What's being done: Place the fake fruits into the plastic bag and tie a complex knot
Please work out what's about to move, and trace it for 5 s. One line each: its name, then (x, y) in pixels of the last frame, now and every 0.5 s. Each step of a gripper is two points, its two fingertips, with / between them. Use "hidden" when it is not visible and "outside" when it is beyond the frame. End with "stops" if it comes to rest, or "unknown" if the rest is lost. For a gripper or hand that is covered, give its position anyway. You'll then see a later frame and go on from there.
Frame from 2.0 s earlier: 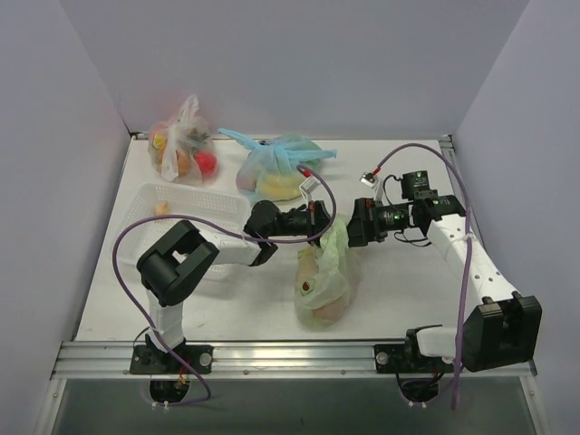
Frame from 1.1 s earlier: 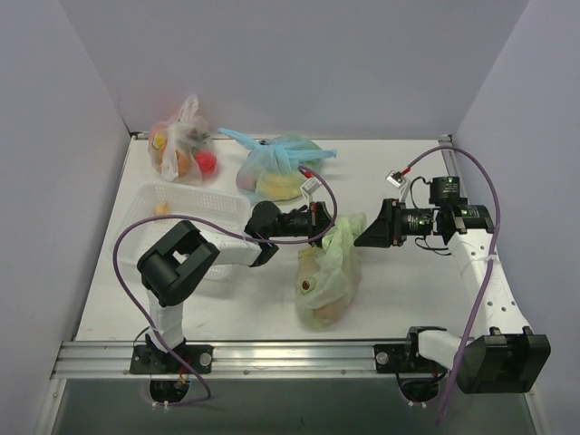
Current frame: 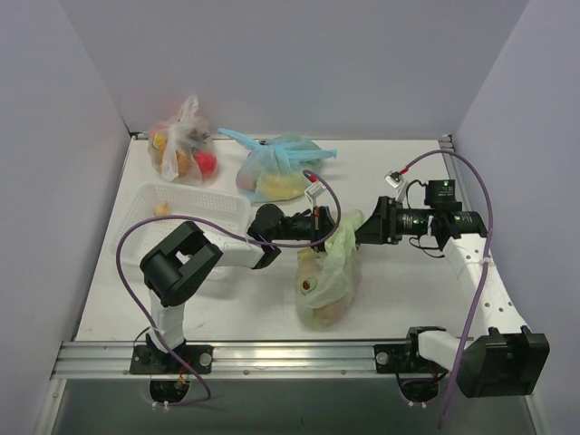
robot's left gripper: (358, 247)/(358, 247) (358, 248)/(358, 248) (358, 248)/(358, 248) (348, 247)/(347, 249) (305, 226)/(306, 235) (321, 227)/(320, 248) (326, 240)/(327, 258) (331, 248)/(331, 248) (307, 241)/(307, 241) (293, 239)/(293, 239) (290, 228)/(292, 253)
robot's right gripper: (349, 239)/(356, 238) (354, 246)/(358, 245) (355, 245)/(356, 244) (356, 244)/(357, 244) (356, 240)/(357, 240) (352, 242)/(354, 241) (352, 243)/(353, 242) (351, 244)/(352, 243) (365, 241)/(366, 240) (383, 248)/(384, 247) (382, 256)/(396, 237)

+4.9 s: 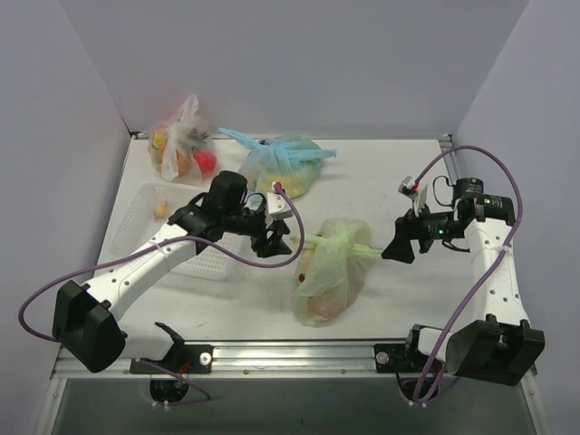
green plastic bag of fake fruit: (332, 270) (332, 270) (332, 270) (335, 260) (331, 248) (332, 239) (337, 237) (353, 205) (368, 178) stops
robot's left gripper: (290, 233)/(292, 252) (292, 218)/(292, 252) (315, 233)/(314, 246) (308, 228)/(308, 228) (280, 224)/(280, 224) (280, 229)/(280, 229) (285, 225)/(285, 225) (305, 188)/(305, 188) (325, 158)/(325, 158) (297, 162)/(315, 180) (252, 149)/(277, 168)
robot's right gripper: (382, 255)/(395, 238) (372, 264)/(386, 235) (366, 257)/(372, 244) (370, 242)/(372, 239) (391, 242)/(393, 240) (391, 248)/(393, 247) (398, 236)/(400, 235) (416, 203)/(418, 202) (427, 174)/(429, 174) (426, 185)/(450, 182) (414, 180)/(448, 172)

